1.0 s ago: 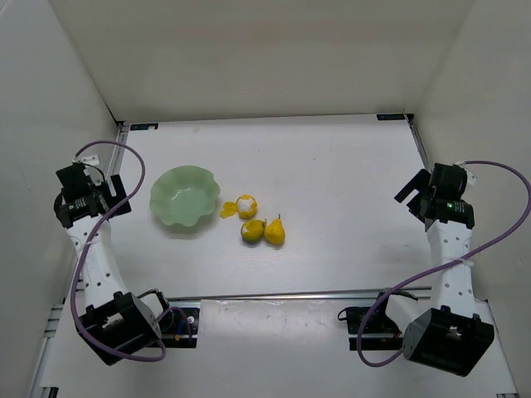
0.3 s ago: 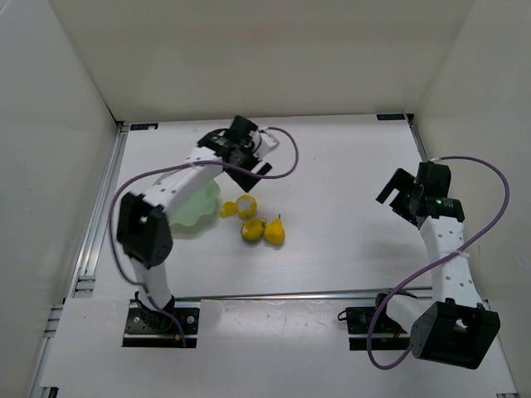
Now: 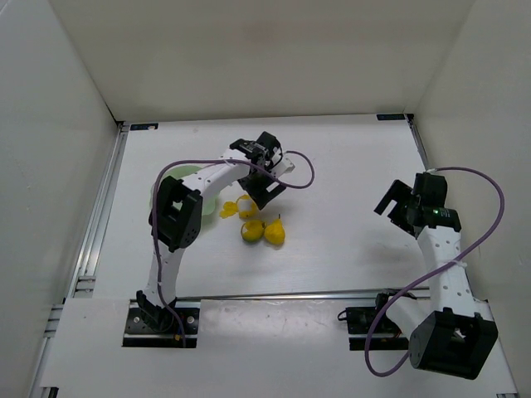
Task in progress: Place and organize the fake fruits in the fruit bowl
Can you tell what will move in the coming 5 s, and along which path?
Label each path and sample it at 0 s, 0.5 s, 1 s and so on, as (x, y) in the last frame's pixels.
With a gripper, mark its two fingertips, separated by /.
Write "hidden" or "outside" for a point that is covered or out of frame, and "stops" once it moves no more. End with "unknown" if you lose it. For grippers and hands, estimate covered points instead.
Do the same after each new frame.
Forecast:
partly peeled lemon: (241, 207) (239, 200) (224, 191) (168, 190) (175, 194) hidden hidden (186, 207) stops
yellow-green whole lemon: (253, 231) (253, 231) (253, 231) (253, 231) (253, 231) (253, 231) (244, 224) (206, 201) (162, 185) (175, 192) (177, 192)
yellow pear: (275, 232) (275, 232) (275, 232) (275, 232) (275, 232) (275, 232) (275, 232) (275, 232) (276, 232) (282, 233) (241, 192)
robot's left gripper: (246, 190)/(261, 208) (236, 201)/(250, 215) (227, 172)/(242, 183) (159, 192)/(179, 199) (163, 174)/(190, 184) (243, 215)/(255, 237) (250, 226)/(255, 237) (200, 184)/(213, 194) (145, 185)/(170, 190) (127, 177)/(156, 180) (100, 182)/(131, 181)
robot's right gripper: (379, 210)/(405, 227) (378, 212)/(404, 228) (377, 211)/(403, 227) (311, 221)/(337, 222) (286, 225)/(311, 219) (308, 210)/(336, 212) (320, 216)/(347, 220) (301, 226)/(328, 225) (269, 228)/(295, 222) (272, 236)/(291, 231) (241, 203)/(256, 200)

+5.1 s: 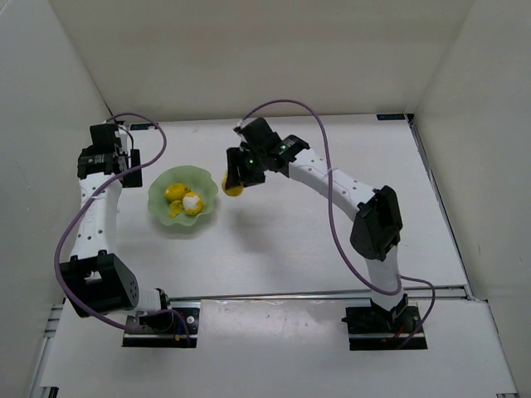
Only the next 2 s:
yellow pear: (232, 184) (195, 195) (187, 206) stops
robot's left gripper: (99, 185)/(130, 184) (99, 197)/(130, 194) (100, 199)/(130, 196) (95, 202)/(126, 197) (91, 203)/(122, 196)
robot's right gripper: (226, 188)/(241, 187) (188, 193)/(200, 198) (178, 193)/(200, 199) (289, 138)/(313, 147) (379, 178)/(402, 196)

